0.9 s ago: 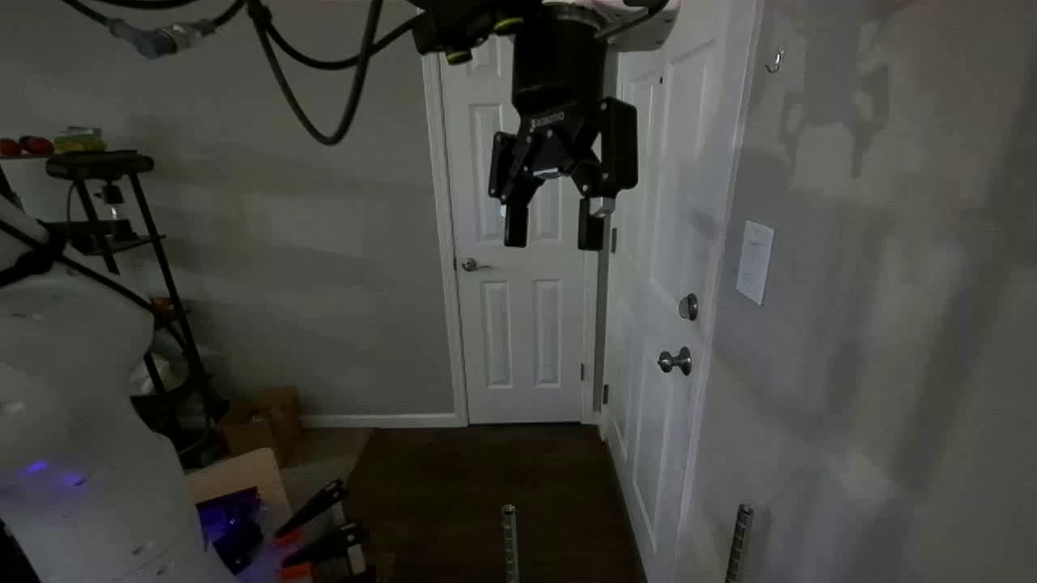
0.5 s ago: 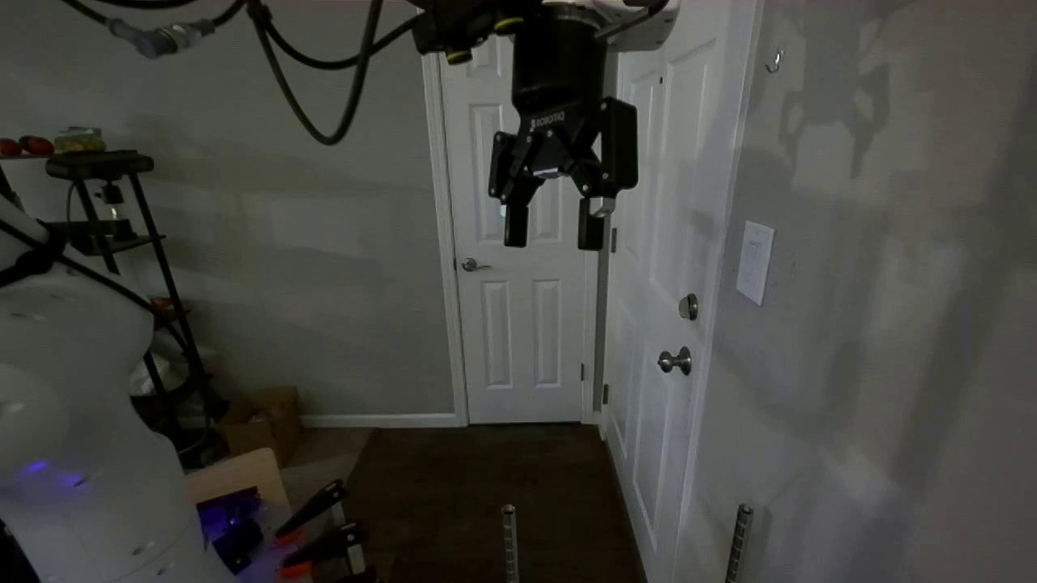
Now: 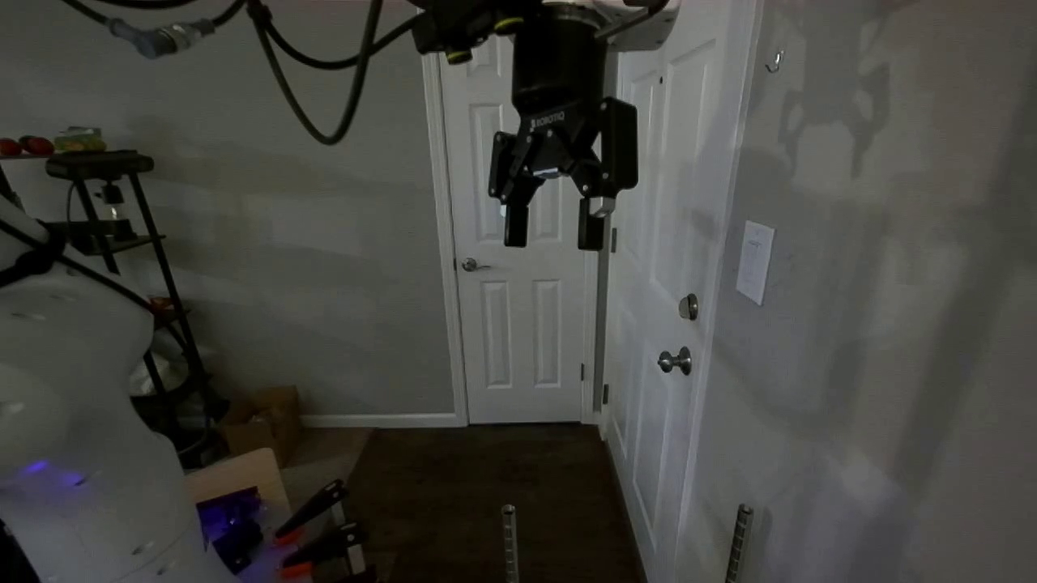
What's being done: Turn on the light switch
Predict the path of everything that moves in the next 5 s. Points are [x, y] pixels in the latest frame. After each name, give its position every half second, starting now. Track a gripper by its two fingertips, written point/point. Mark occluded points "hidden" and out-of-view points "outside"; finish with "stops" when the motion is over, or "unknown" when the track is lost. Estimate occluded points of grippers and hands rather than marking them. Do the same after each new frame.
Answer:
gripper: [588, 249]/[520, 248] [588, 249]/[520, 248] [604, 235]/[532, 242] [726, 266]/[647, 276] [751, 260]/[685, 265] [746, 250]/[688, 252] [720, 250]/[685, 250] [718, 257]/[711, 257] [736, 263]/[732, 262] [749, 263]/[745, 263] [747, 258]/[743, 258]

